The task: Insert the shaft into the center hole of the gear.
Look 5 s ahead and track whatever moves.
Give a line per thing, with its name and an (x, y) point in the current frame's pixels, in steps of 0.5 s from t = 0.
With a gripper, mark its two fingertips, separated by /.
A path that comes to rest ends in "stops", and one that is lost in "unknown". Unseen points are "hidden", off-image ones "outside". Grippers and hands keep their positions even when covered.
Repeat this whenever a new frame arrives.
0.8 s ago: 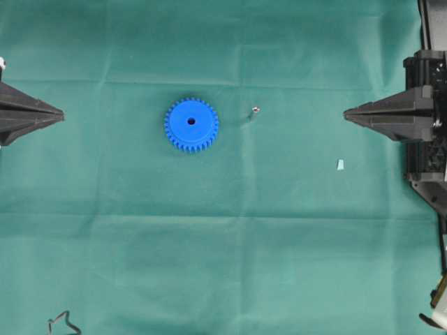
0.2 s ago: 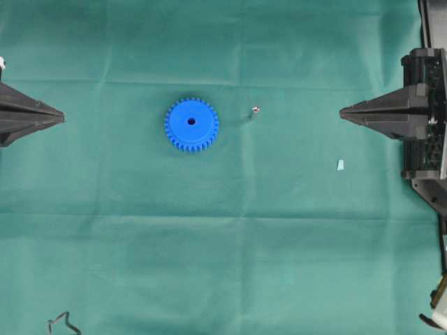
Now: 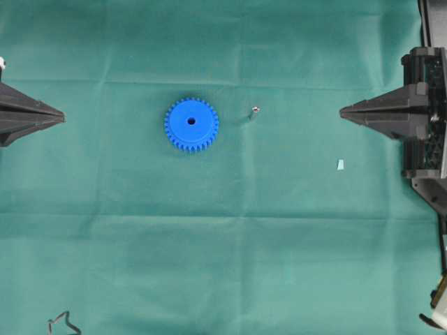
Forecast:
small metal shaft: (254, 112) (254, 112) (254, 112) (254, 112) (254, 112) (254, 112) (254, 112) (254, 108) (255, 105) (219, 107) (194, 110)
robot's right gripper: (350, 121)/(349, 110) (347, 139)/(346, 80) (291, 122)/(297, 70) (257, 120)/(267, 79) (250, 123)/(262, 86) (246, 124)/(257, 91) (253, 115)/(255, 108) (253, 111)/(255, 105) (256, 109)/(258, 102) (230, 106)/(232, 99) (189, 115)/(191, 107)

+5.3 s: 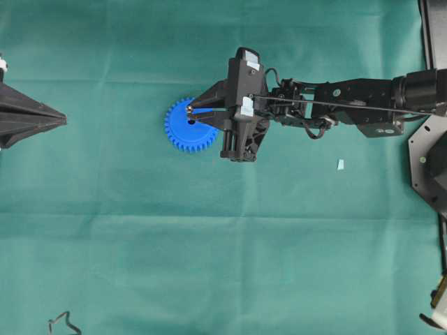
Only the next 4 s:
small metal shaft: (190, 111) (186, 114) (188, 110) (187, 116) (189, 118) stops
robot's right gripper: (190, 115)/(191, 107) (188, 121)/(190, 113) (188, 113)/(190, 106) (187, 120)/(189, 113) (188, 120)/(190, 113) (189, 124)/(191, 117) (187, 134)/(193, 109) (186, 138)/(195, 97) (206, 117)/(214, 66)

